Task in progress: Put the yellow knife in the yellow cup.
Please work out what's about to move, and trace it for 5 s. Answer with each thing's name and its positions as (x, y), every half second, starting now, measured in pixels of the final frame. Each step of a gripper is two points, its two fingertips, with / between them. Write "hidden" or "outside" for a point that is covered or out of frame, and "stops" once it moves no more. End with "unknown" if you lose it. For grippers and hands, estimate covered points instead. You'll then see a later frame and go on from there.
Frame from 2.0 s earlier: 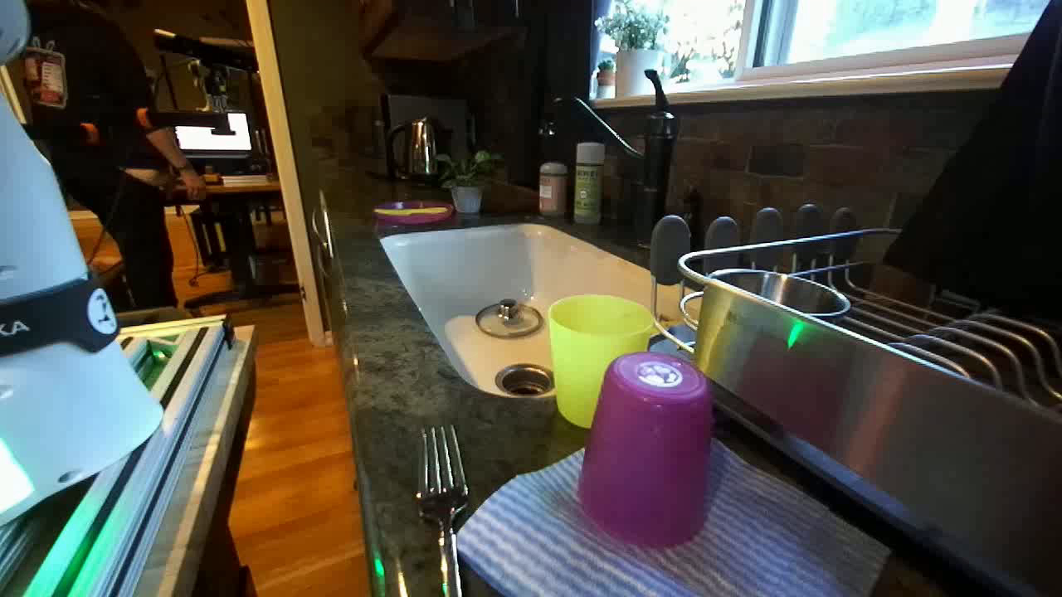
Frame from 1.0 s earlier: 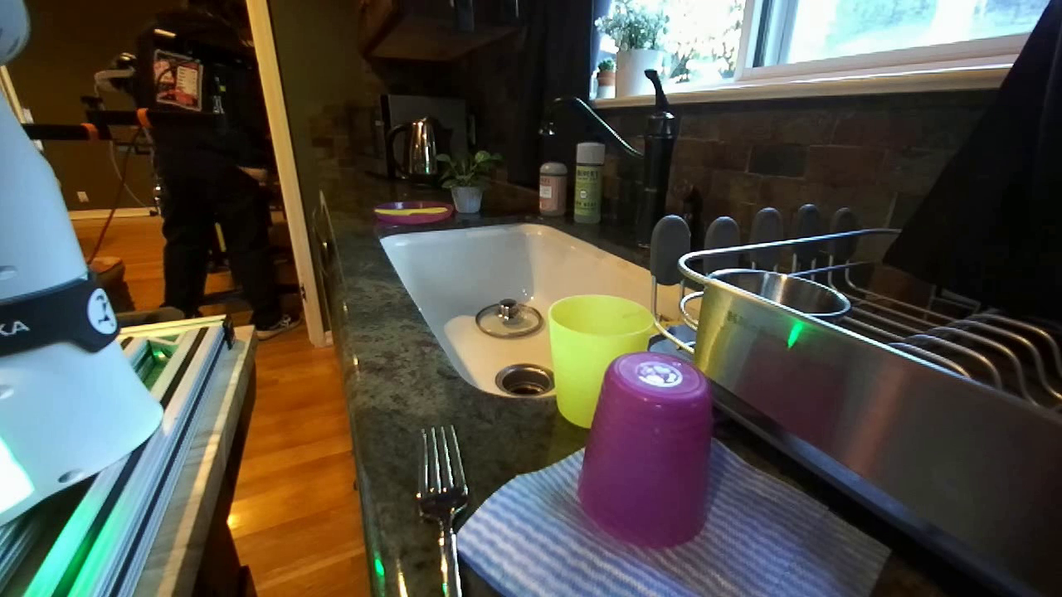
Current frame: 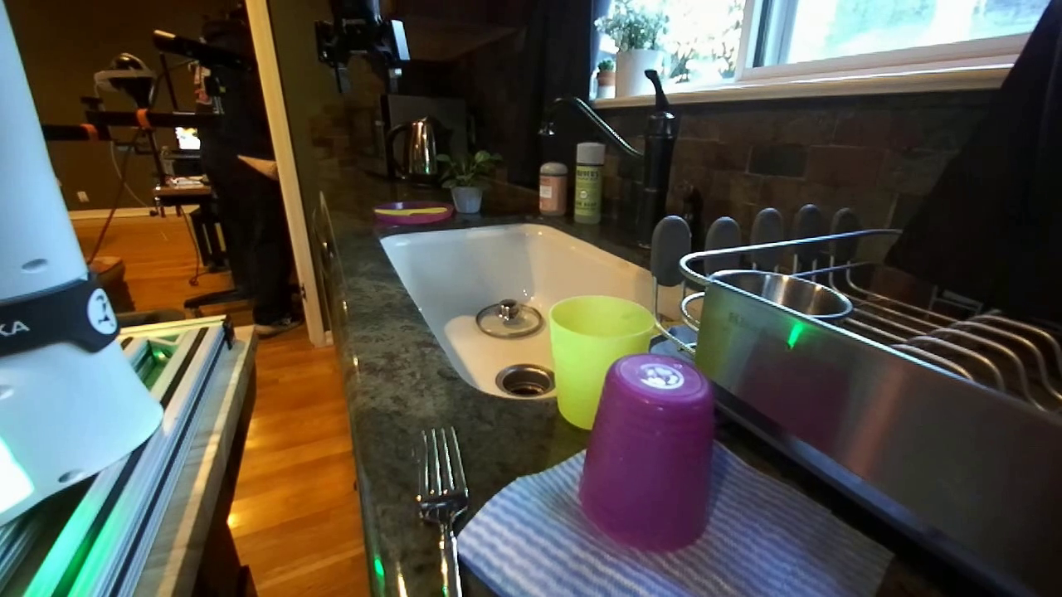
yellow plastic knife: (410, 211) (410, 211) (410, 211) (410, 211) (410, 211) (410, 211) (410, 211) (410, 209) (412, 194) (421, 164) (437, 129)
gripper: (395, 94)/(350, 93) (412, 96)/(374, 101) (427, 143)/(399, 137) (414, 166)/(393, 152) (422, 175)/(404, 163) (430, 193)/(415, 184) (428, 207)/(417, 201) (426, 212)/(424, 211) (415, 200)/(414, 200) (438, 165)/(437, 165) (455, 122)/(456, 124)

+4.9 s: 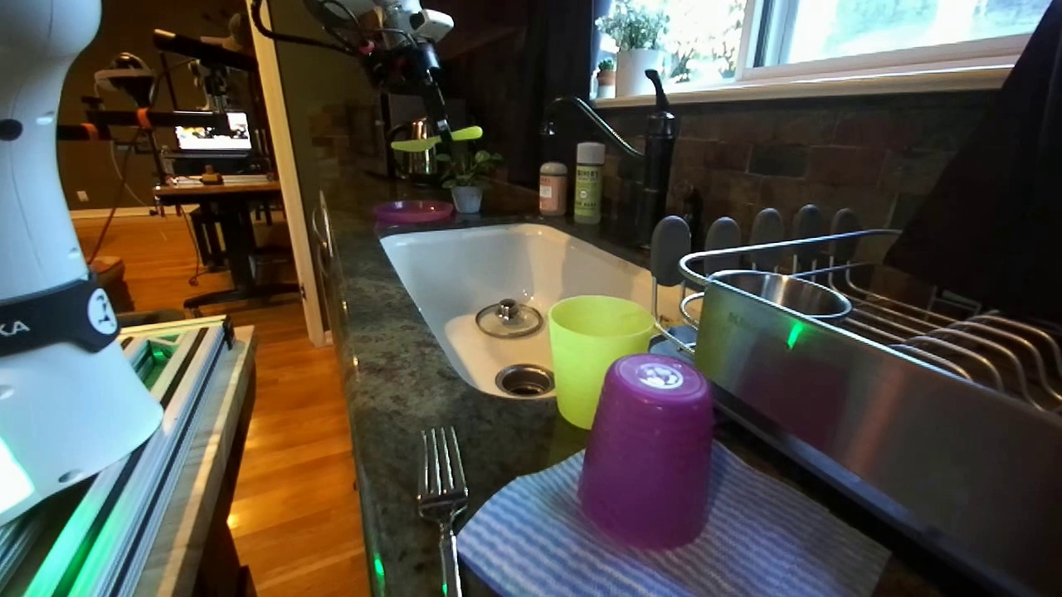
yellow plastic knife: (436, 139) (438, 99) (474, 52) (508, 8) (480, 9) (475, 10) (540, 69) (586, 111) (599, 155) (619, 213) (631, 237)
gripper: (452, 139)/(452, 140) (455, 93)/(456, 95) (498, 66)/(500, 69) outside outside outside (552, 36)/(562, 38) (601, 99)/(613, 100) (605, 138)/(617, 139) (625, 221)/(637, 222) (639, 236)/(651, 238)

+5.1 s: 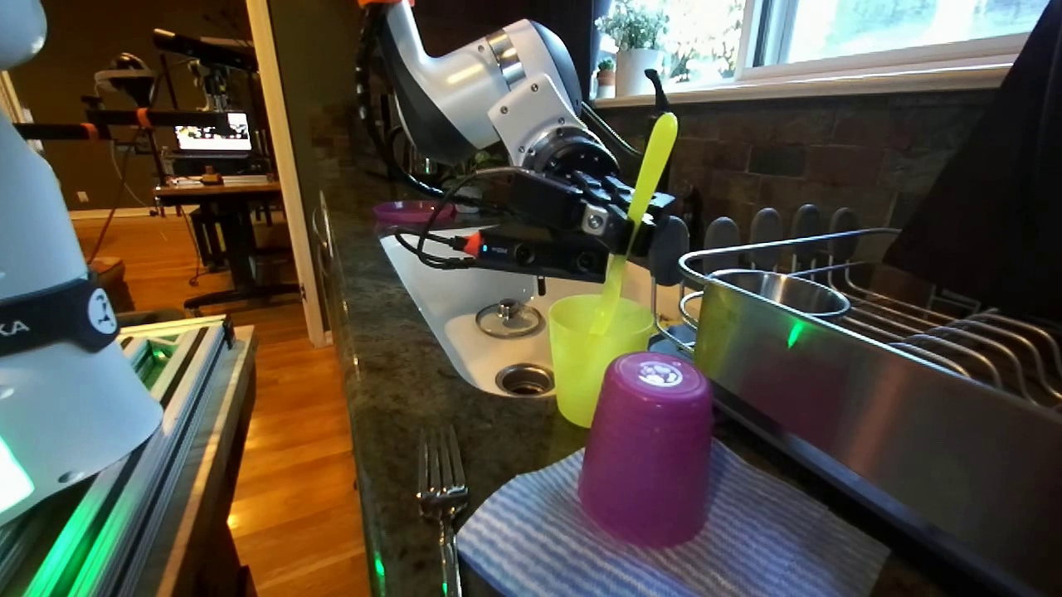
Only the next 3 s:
yellow plastic knife: (632, 239) (620, 273) (612, 290) (648, 316) stops
gripper: (638, 238)/(651, 240) (626, 270)/(638, 272) (617, 288)/(628, 290) (606, 265)/(650, 273) (558, 234)/(659, 256) (511, 69)/(612, 104) (535, 17)/(615, 43)

